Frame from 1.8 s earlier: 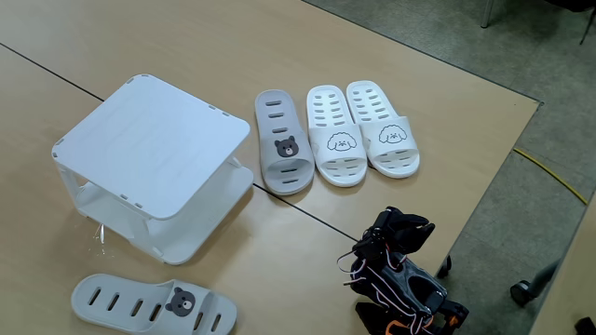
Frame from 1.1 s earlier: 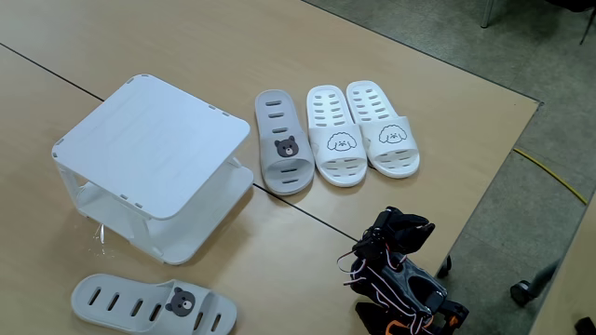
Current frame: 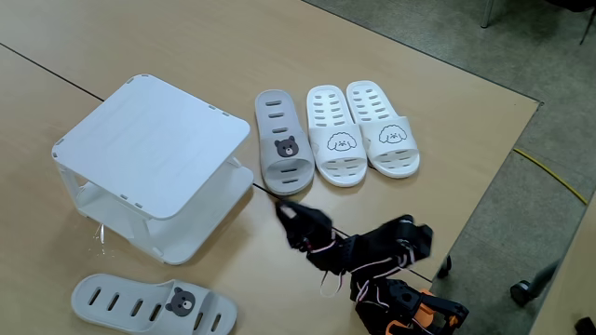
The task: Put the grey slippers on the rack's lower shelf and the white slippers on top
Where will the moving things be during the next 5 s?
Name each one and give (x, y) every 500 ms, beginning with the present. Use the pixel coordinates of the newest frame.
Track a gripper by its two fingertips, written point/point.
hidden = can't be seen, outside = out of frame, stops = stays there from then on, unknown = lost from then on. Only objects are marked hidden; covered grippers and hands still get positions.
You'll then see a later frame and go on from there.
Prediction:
grey bear slipper: (155, 305) (155, 305) (155, 305) (154, 305) (154, 306) (153, 306) (159, 305) (179, 300) (222, 268) (213, 233) (178, 221)
gripper: (278, 198)/(278, 198) (242, 287)/(242, 287) (239, 307)/(241, 312) (214, 297)/(221, 309) (195, 303)/(201, 315) (174, 302)/(181, 317) (163, 289)/(163, 290) (196, 266)/(196, 267) (239, 237)/(239, 238) (239, 218)/(239, 219) (196, 202)/(196, 203)

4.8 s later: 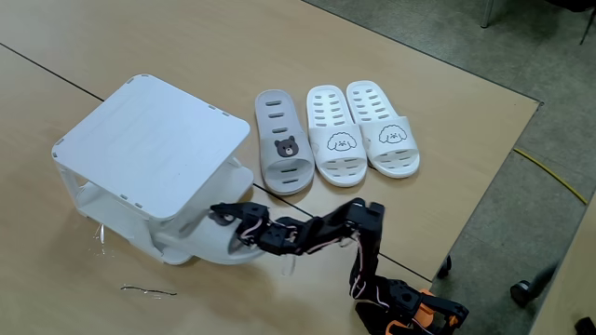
grey bear slipper: (191, 225) (158, 215) (151, 214) stops
gripper: (211, 207)/(211, 207) (174, 193)/(174, 193) (153, 189)/(153, 189) (154, 195)/(157, 209) (169, 198)/(175, 216) (214, 192)/(215, 205) (243, 228)/(243, 228) (301, 191)/(301, 191) (301, 157)/(298, 167) (283, 136)/(280, 145) (281, 133)/(281, 133)

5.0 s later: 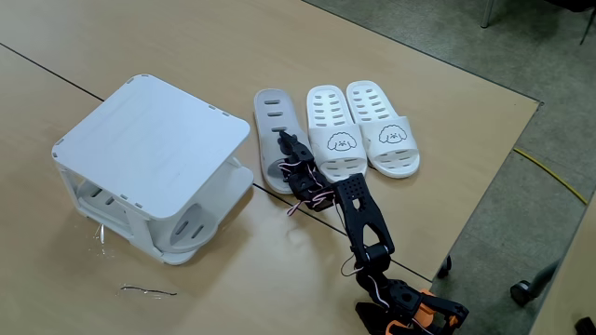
grey bear slipper: (282, 141) (299, 135) (302, 149) (286, 174) (283, 189) (256, 194) (226, 199) (197, 182) (187, 172) (183, 170) (194, 174)
gripper: (281, 133)/(281, 133) (307, 110)/(307, 110) (327, 145)/(327, 145) (289, 174)/(289, 174) (291, 177)/(291, 178) (268, 199)/(268, 199) (239, 191)/(239, 191) (208, 163)/(208, 163) (197, 156)/(197, 156) (196, 155)/(195, 159) (221, 150)/(220, 164)

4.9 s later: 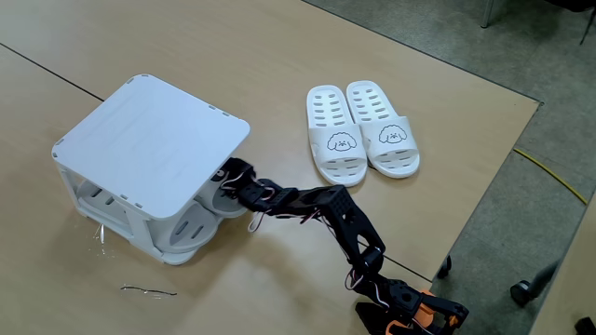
white dog slipper: (336, 136) (336, 136) (336, 136) (336, 136) (336, 136) (335, 135) (334, 130) (335, 117) (345, 72) (296, 77) (209, 122)
gripper: (208, 157)/(208, 171) (235, 157)/(235, 171) (277, 169)/(277, 170) (321, 177)/(321, 177) (338, 154)/(335, 160) (338, 133)/(334, 141) (339, 124)/(336, 133) (338, 115)/(337, 118) (350, 64)/(349, 64) (350, 49)/(350, 50) (233, 117)/(233, 118)

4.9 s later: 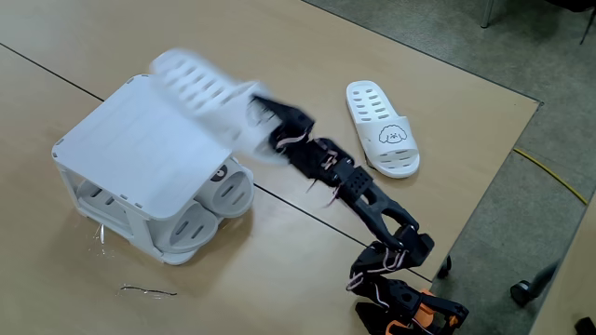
white dog slipper: (224, 108) (145, 180) (128, 158) (132, 158) stops
white dog slipper: (384, 129) (384, 129) (384, 129) (384, 129) (384, 129) (384, 129) (384, 129) (384, 129) (384, 129) (383, 128) (380, 117)
gripper: (250, 98)/(250, 99) (170, 158)/(170, 159) (147, 138)/(147, 139) (149, 133)/(149, 140) (153, 137)/(155, 156) (172, 138)/(173, 161) (245, 113)/(243, 119) (278, 161)/(278, 161) (356, 168)/(356, 168) (403, 151)/(398, 159) (400, 130)/(394, 141)

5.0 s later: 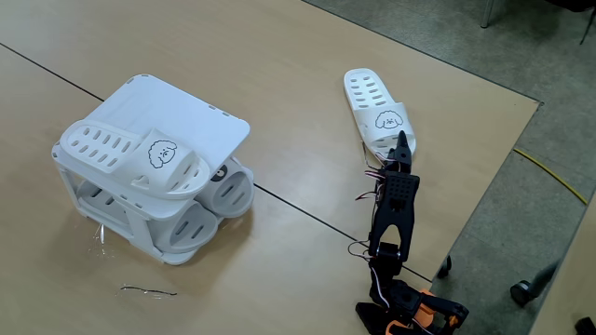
white dog slipper: (380, 117) (379, 115) (377, 113) (388, 95) (402, 29) (290, 52) (216, 102) (193, 108) (183, 112) (173, 117) (168, 119)
gripper: (400, 130)/(394, 141) (388, 120)/(382, 130) (387, 104)/(381, 114) (398, 83)/(398, 83) (414, 29)/(414, 30) (313, 57)/(313, 58) (256, 92)/(256, 93) (217, 92)/(217, 92) (195, 98)/(195, 99) (196, 101)/(195, 118) (230, 111)/(228, 128)

